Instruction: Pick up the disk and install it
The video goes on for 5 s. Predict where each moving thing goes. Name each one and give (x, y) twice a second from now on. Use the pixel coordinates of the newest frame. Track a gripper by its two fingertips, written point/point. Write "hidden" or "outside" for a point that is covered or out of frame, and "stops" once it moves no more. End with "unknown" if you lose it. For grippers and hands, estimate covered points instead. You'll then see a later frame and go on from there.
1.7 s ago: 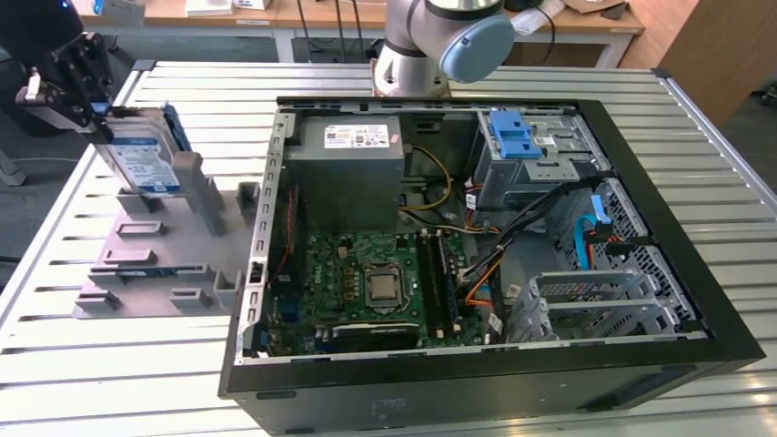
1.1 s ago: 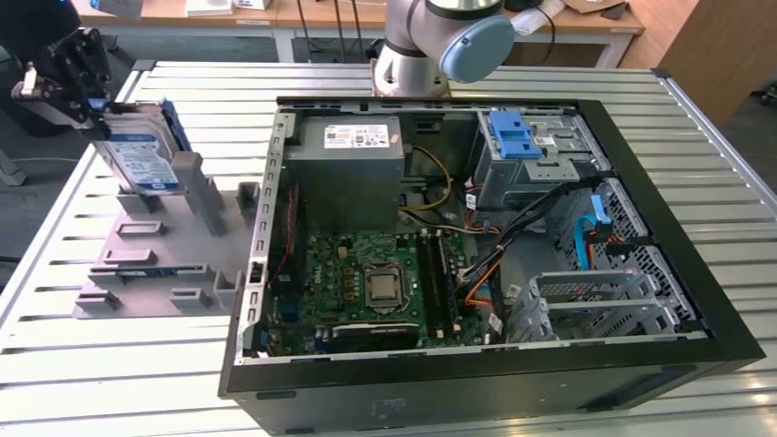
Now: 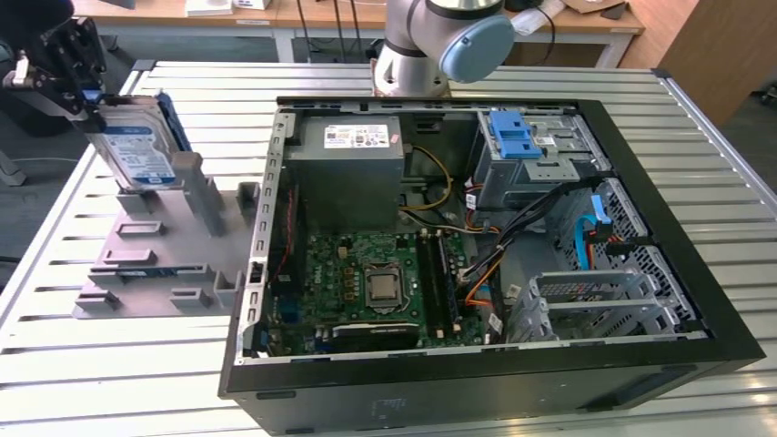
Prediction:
hard disk in blue caddy: (138, 141) (138, 139) (137, 138) (137, 137) (137, 136) (135, 134) (134, 132) (133, 129) (131, 127) stops
gripper: (105, 119)/(97, 134) (104, 117)/(95, 131) (104, 117)/(95, 131) (103, 116)/(94, 131) (102, 114)/(93, 128) (101, 112)/(92, 126) (99, 109)/(90, 124) (98, 107)/(89, 122) (96, 104)/(87, 119) (95, 102)/(85, 116) (93, 99)/(83, 114)

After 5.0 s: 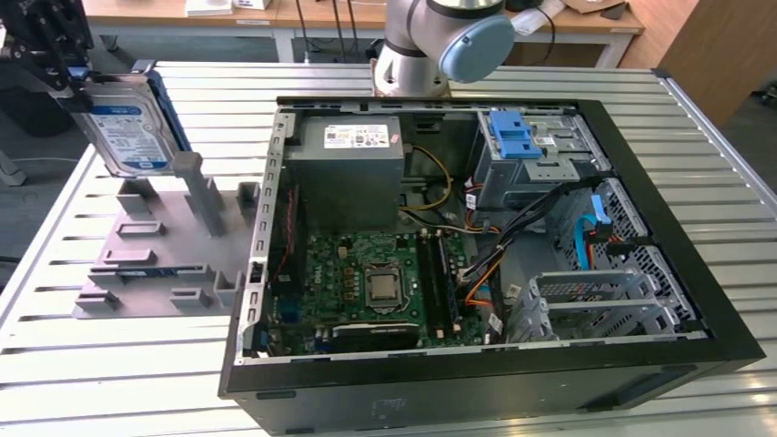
hard disk in blue caddy: (130, 123) (129, 120) (127, 117) (126, 115) (125, 113) (124, 110) (123, 107) (122, 105) (121, 102) stops
gripper: (93, 99)/(83, 114) (91, 96)/(81, 111) (90, 94)/(80, 108) (88, 91)/(78, 106) (87, 89)/(76, 103) (85, 86)/(75, 100) (83, 83)/(73, 97) (81, 80)/(71, 94) (79, 77)/(69, 91) (78, 74)/(67, 88) (76, 71)/(65, 85)

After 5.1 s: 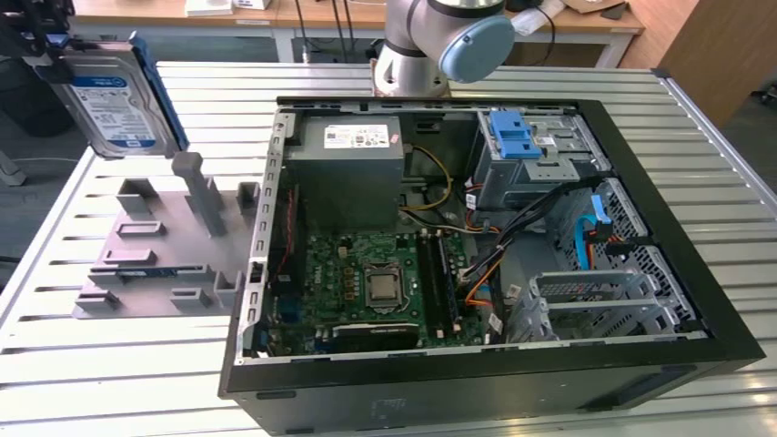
hard disk in blue caddy: (118, 97) (117, 94) (116, 91) (114, 88) (113, 85) (111, 81) (110, 78) stops
gripper: (75, 70)/(64, 85) (74, 67)/(62, 82) (71, 64)/(60, 78) (69, 60)/(58, 75) (67, 57)/(55, 71) (64, 52)/(52, 66) (62, 48)/(50, 62) stops

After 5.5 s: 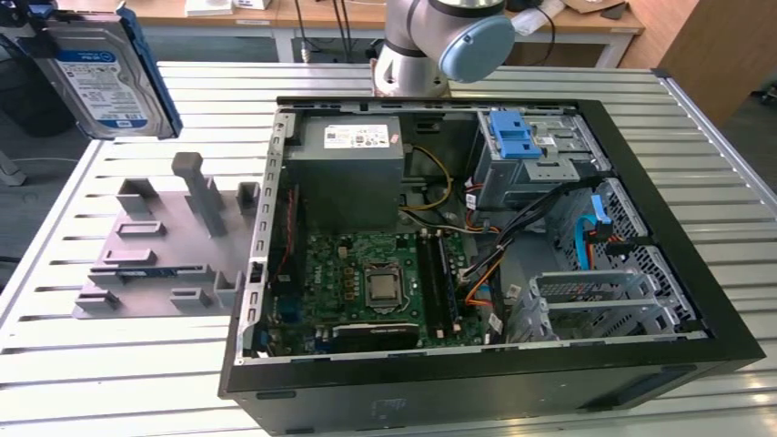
hard disk in blue caddy: (109, 74) (107, 70) (105, 65) (102, 59) (100, 53) (97, 46) (95, 41) (92, 36) (90, 30) (87, 25) (86, 20)
gripper: (61, 45)/(50, 59) (59, 41)/(47, 55) (55, 35)/(43, 49) (52, 29)/(39, 43) (48, 22)/(35, 36) (43, 14)/(29, 28) (38, 7)/(25, 21) (35, 2)/(21, 15) outside/(17, 9) outside/(13, 2) outside

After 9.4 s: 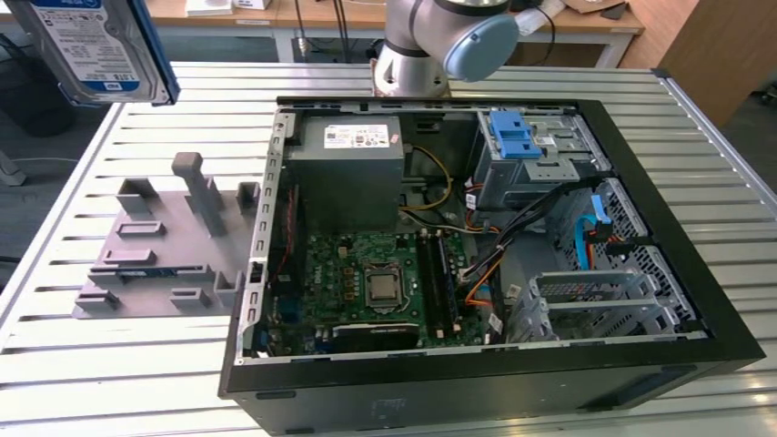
hard disk in blue caddy: (101, 28) (103, 32) (106, 35) (109, 38) (112, 40) (115, 43) (120, 45) (127, 46) (132, 46) stops
gripper: outside/(25, 3) outside/(27, 5) outside/(28, 8) outside/(30, 11) outside/(32, 14) (51, 2)/(37, 17) (60, 3)/(46, 19) (71, 4)/(57, 19) (77, 4)/(63, 19) stops

